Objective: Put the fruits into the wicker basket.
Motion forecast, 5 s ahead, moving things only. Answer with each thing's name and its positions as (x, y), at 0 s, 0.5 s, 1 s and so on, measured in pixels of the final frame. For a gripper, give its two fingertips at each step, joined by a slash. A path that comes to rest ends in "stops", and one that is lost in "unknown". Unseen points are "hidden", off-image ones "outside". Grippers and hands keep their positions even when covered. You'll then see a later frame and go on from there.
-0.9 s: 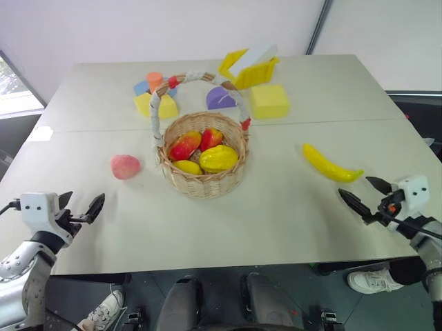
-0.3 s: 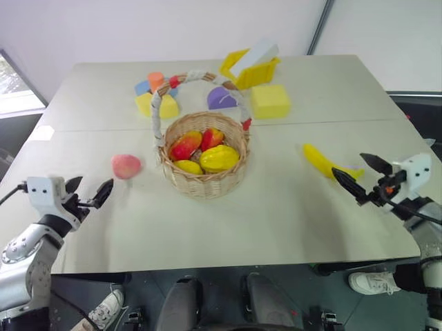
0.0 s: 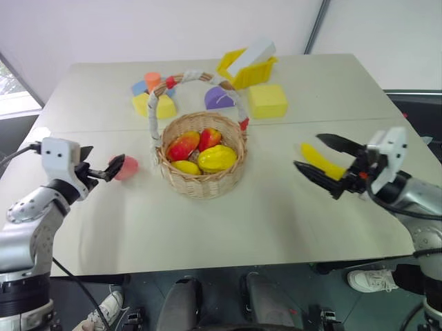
pink peach: (126, 167) (126, 167) (139, 164) (171, 157) (203, 150) (208, 161) (202, 167) stops
yellow banana: (329, 167) (329, 167) (329, 167) (329, 167) (329, 167) (325, 161) (318, 151) (246, 150) (209, 147) (208, 148) (213, 148)
left gripper: (93, 146)/(124, 154) (111, 153)/(136, 158) (131, 154)/(153, 162) (161, 142)/(183, 157) (191, 130)/(214, 151) (197, 137)/(218, 165) (182, 147)/(202, 173) (158, 152)/(178, 174) (154, 151)/(175, 174) (168, 148)/(189, 172) (175, 148)/(197, 171)
right gripper: (294, 162)/(316, 136) (251, 181)/(266, 146) (238, 186)/(252, 150) (251, 178)/(267, 145) (263, 170)/(283, 140) (294, 162)/(312, 142) (303, 157)/(314, 143) (246, 164)/(253, 147) (205, 155)/(216, 124) (226, 148)/(242, 122) (231, 120)/(244, 112)

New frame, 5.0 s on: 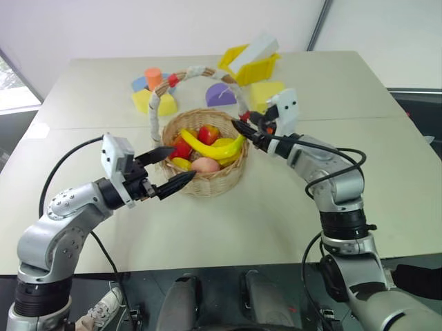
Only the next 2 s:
pink peach: (205, 167) (227, 143) hidden hidden hidden
yellow banana: (213, 148) (239, 128) (282, 125) (324, 122) (341, 121)
wicker basket: (203, 148) (235, 120) (281, 118) (326, 115) (344, 114)
left gripper: (175, 148)/(197, 171) (184, 146)/(204, 170) (174, 152)/(195, 171) (164, 157)/(186, 173) (152, 165)/(173, 178)
right gripper: (231, 120)/(244, 112) (274, 104)/(284, 101) (313, 122)/(331, 115) (352, 140)/(378, 129) (337, 160)/(360, 143)

